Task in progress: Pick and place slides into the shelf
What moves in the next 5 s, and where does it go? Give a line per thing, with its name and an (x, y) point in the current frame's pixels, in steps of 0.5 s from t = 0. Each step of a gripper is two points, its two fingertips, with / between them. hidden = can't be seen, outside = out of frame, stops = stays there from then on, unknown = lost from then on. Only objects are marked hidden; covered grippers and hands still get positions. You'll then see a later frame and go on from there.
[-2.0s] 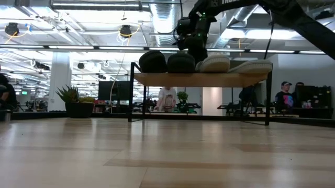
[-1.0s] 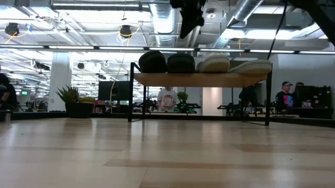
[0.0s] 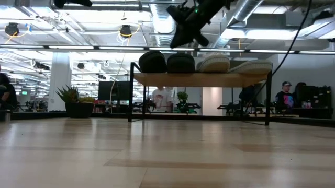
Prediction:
black slide sandal: (153, 62) (153, 62) (152, 62) (146, 62) (144, 62) (147, 62) (147, 62) (150, 61) (154, 61) stops
black slide sandal: (181, 63) (181, 63) (180, 63) (174, 63) (173, 63) (175, 63) (176, 63) (179, 62) (185, 62) stops
white slide sandal: (214, 64) (214, 64) (213, 64) (206, 64) (205, 64) (208, 64) (208, 64) (213, 63) (218, 63) stops
white slide sandal: (251, 67) (251, 67) (250, 67) (242, 67) (241, 67) (243, 67) (244, 67) (249, 67) (255, 66) stops
wooden shelf with black frame: (200, 91) (200, 91) (200, 91) (193, 91) (192, 91) (194, 91) (194, 91) (198, 91) (203, 90) stops
robot's left gripper: (92, 5)/(92, 5) (94, 15)/(94, 15) (94, 15)/(94, 15) (94, 15)/(94, 15) (95, 14)/(95, 14) (126, 11)/(126, 11) (153, 41)/(153, 41) (157, 61)/(157, 61) (157, 64)/(157, 64) (157, 64)/(157, 64) (154, 34)/(154, 34)
robot's right gripper: (171, 45)/(171, 45) (172, 53)/(172, 53) (169, 55)/(169, 55) (157, 61)/(157, 61) (162, 59)/(162, 59) (175, 32)/(175, 32) outside outside outside (194, 32)/(194, 32) (200, 18)/(200, 18)

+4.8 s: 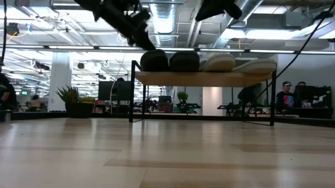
robot's left gripper: (157, 54)/(157, 54) (151, 14)/(151, 14) (158, 46)/(158, 46) (164, 46)/(164, 46) (168, 66)/(168, 66) (163, 57)/(163, 57) (158, 44)/(158, 44) (159, 70)/(159, 70) (157, 34)/(157, 34) outside outside
robot's right gripper: (196, 22)/(196, 22) (201, 22)/(201, 22) (200, 22)/(200, 22) (209, 18)/(209, 18) (209, 18)/(209, 18) (209, 18)/(209, 18) (210, 18)/(210, 18) (209, 17)/(209, 17) (210, 17)/(210, 17) outside outside

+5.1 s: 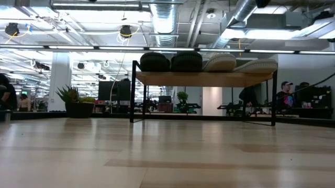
robot's left gripper: outside outside (96, 17)/(96, 17) (91, 36)/(91, 36) (83, 41)/(83, 41) (88, 44)/(88, 44) stops
robot's right gripper: outside outside (263, 13)/(263, 13) (270, 26)/(270, 26) (267, 46)/(267, 46) (266, 45)/(266, 45) (265, 49)/(265, 49) stops

